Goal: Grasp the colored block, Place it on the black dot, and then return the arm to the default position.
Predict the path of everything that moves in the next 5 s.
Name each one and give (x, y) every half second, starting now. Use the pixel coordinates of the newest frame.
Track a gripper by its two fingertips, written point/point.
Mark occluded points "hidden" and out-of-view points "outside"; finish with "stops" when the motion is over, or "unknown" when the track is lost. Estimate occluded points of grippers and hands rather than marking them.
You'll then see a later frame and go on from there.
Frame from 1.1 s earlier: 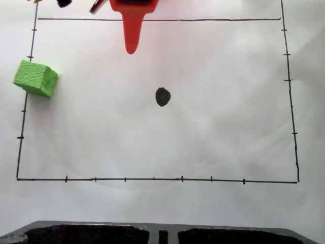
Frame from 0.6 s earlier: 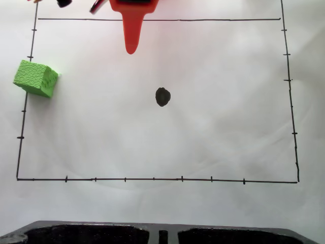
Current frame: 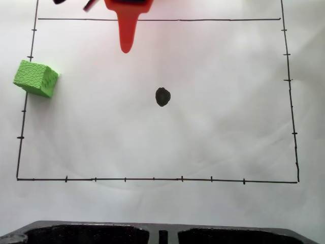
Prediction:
orange gripper: (125, 52)/(127, 49) (87, 37)/(90, 35) (18, 32)/(22, 29) (14, 57)/(26, 38) (10, 82)/(29, 46) (14, 88)/(33, 51) (21, 89)/(36, 56) (27, 90)/(39, 61) (70, 96)/(77, 68) (122, 104)/(124, 76) (174, 111)/(170, 84)

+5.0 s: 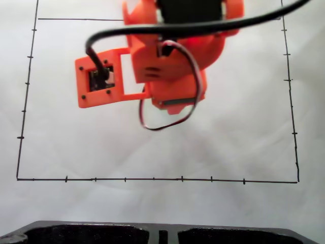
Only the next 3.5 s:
orange gripper: (174, 111)/(170, 84) (169, 113)/(166, 86) (165, 125)/(160, 83) (151, 86)/(149, 61) (138, 48)/(138, 39) (133, 39)/(134, 37) (134, 50)/(135, 47) (135, 56)/(136, 53)

